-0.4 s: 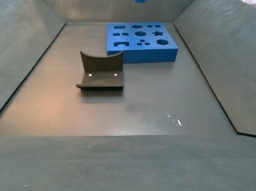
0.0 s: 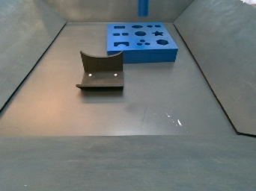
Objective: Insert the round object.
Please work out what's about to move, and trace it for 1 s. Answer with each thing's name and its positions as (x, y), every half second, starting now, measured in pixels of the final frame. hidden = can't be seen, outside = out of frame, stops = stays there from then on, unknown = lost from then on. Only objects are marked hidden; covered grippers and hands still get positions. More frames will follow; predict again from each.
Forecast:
blue round peg: (143, 8) (144, 15) (144, 18)

